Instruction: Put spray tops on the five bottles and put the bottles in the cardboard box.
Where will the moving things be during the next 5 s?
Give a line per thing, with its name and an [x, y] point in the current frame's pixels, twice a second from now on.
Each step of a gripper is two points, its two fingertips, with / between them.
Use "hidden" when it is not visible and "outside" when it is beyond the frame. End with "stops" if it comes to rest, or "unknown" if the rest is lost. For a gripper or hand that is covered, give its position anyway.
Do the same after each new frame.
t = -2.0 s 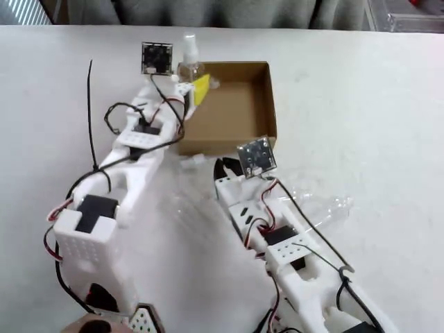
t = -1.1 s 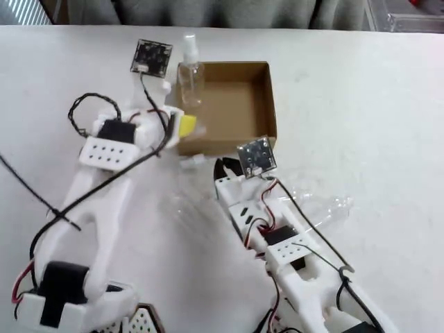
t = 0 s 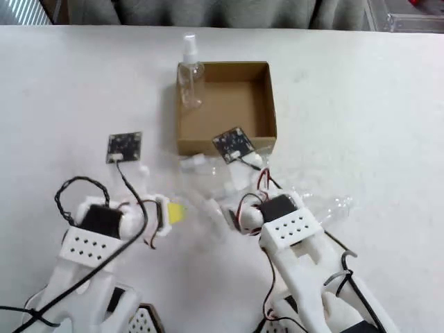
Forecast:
clear plastic bottle: [193, 217] [193, 217] [194, 218] [196, 219] [196, 219] [195, 218] [195, 218] [194, 217] [179, 217] [158, 217] [160, 222]
left gripper: [151, 212]/[185, 211] [172, 214]/[206, 216] [173, 213]/[214, 209] [175, 212]/[222, 201] [176, 212]/[219, 202] [176, 211]/[216, 203] [177, 210]/[214, 204] [177, 210]/[213, 204] [163, 206]/[195, 200] [143, 202]/[176, 200] [142, 206]/[186, 205]
right gripper: [221, 205]/[227, 201] [231, 208]/[237, 204] [230, 210]/[236, 206] stops

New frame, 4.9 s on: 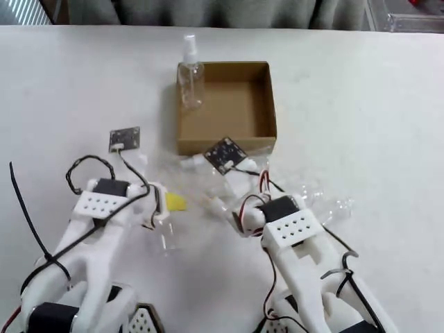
clear plastic bottle: [160, 222] [160, 222] [160, 222] [158, 222] [153, 222] [146, 213] [125, 193] [115, 185] stops
white spray top with tube: [214, 207] [214, 207] [214, 207] [214, 207] [214, 207] [214, 207] [214, 207] [214, 207] [229, 212] [255, 221] [281, 229]
left gripper: [142, 206]/[186, 205] [143, 208]/[184, 207] [143, 210]/[182, 208] [143, 211]/[179, 210] [143, 212]/[175, 212] [135, 201]/[166, 199] [110, 186]/[139, 174] [99, 184]/[126, 167] stops
right gripper: [229, 212]/[234, 208] [229, 212]/[234, 208] [229, 212]/[234, 208] [229, 212]/[234, 208] [229, 212]/[234, 208] [229, 212]/[234, 208] [228, 215]/[234, 210] [223, 221]/[231, 213] [234, 226]/[243, 217] [258, 229]/[267, 221] [282, 233]/[291, 225]

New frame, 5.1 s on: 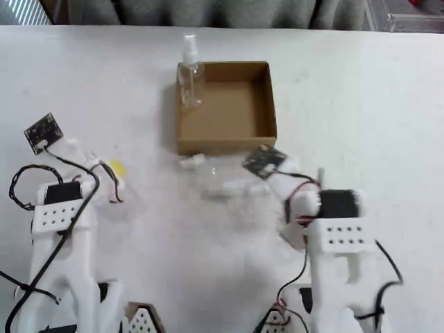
white spray top with tube: [286, 230] [349, 234] hidden [398, 242] [398, 241] [402, 247] [408, 228] stops
right gripper: [287, 234]/[296, 226] [354, 241]/[362, 233] [398, 249]/[406, 240] [416, 255]/[428, 246] outside outside [419, 234]/[436, 219] [417, 234]/[435, 219] [417, 237]/[433, 221] [416, 237]/[431, 221] [412, 233]/[427, 218]

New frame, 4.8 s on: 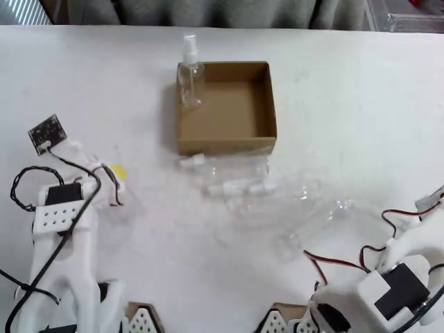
clear plastic bottle: [115, 189] [115, 189] [116, 190] [117, 190] [117, 190] [117, 190] [117, 190] [117, 190] [121, 184] [147, 159] [197, 159]
left gripper: [99, 189]/[126, 173] [99, 189]/[126, 173] [100, 189]/[127, 173] [100, 189]/[128, 173] [101, 189]/[128, 173] [101, 189]/[128, 173] [101, 189]/[128, 173] [101, 189]/[128, 173] [103, 182]/[131, 167] [130, 152]/[161, 143] [183, 148]/[222, 152]
right gripper: [415, 234]/[429, 219] [408, 232]/[423, 215] [404, 227]/[422, 213] [399, 222]/[421, 211] [398, 222]/[420, 211] [398, 224]/[418, 213] [398, 225]/[415, 214] [397, 223]/[407, 216] [405, 222]/[415, 214] [405, 207]/[417, 201] [399, 156]/[413, 153]

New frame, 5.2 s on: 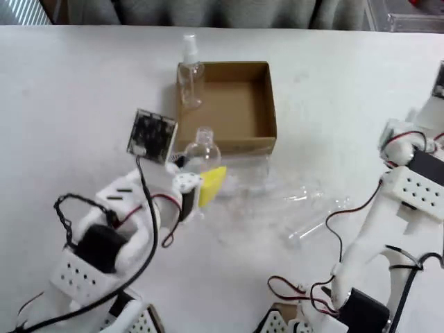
clear plastic bottle: [201, 169] [199, 174] [196, 182] [196, 184] [195, 185] [195, 185] [194, 187] [195, 189] [194, 190] [194, 188] [195, 186]
white spray top with tube: [409, 119] [385, 81] [305, 42] [267, 58] [229, 74] [219, 79] [210, 99] [212, 119] [209, 137] [203, 147] [201, 148]
left gripper: [186, 157]/[226, 166] [184, 158]/[225, 173] [184, 164]/[223, 182] [184, 165]/[223, 183] [183, 166]/[222, 185] [183, 166]/[222, 185] [183, 166]/[221, 186] [184, 166]/[220, 190] [184, 166]/[219, 191] [184, 166]/[220, 187] [183, 166]/[222, 185]
right gripper: [392, 130]/[409, 128] [369, 74]/[393, 88] [288, 29]/[318, 37] [249, 48]/[282, 51] [211, 66]/[245, 66] [201, 69]/[233, 70] [194, 91]/[221, 92] [197, 113]/[223, 113] [195, 133]/[220, 133] [191, 153]/[227, 144] [207, 152]/[247, 140]

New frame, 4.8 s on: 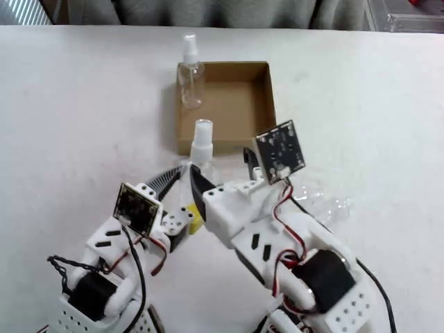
clear plastic bottle: [194, 186] [195, 185] [195, 186] [195, 187] [193, 181] [179, 155] [168, 132] [167, 127] [169, 129] [173, 133] [177, 126]
white spray top with tube: [201, 148] [201, 148] [200, 148] [198, 151] [196, 145] [169, 117] [149, 91] [147, 86] [145, 93] [143, 105] [147, 100]
left gripper: [183, 166]/[221, 185] [183, 166]/[222, 184] [183, 166]/[222, 184] [184, 166]/[221, 186] [179, 163]/[219, 179] [159, 142]/[199, 148] [147, 119]/[183, 117] [146, 113]/[182, 111] [147, 116]/[183, 114] [149, 120]/[186, 120] [154, 115]/[190, 114]
right gripper: [192, 164]/[246, 147] [230, 134]/[250, 129] [220, 99]/[226, 99] [205, 112]/[212, 112] [222, 117]/[228, 117] [231, 156]/[236, 154] [206, 182]/[212, 180] [172, 185]/[178, 181] [169, 170]/[175, 166] [186, 163]/[192, 161] [230, 172]/[236, 171]

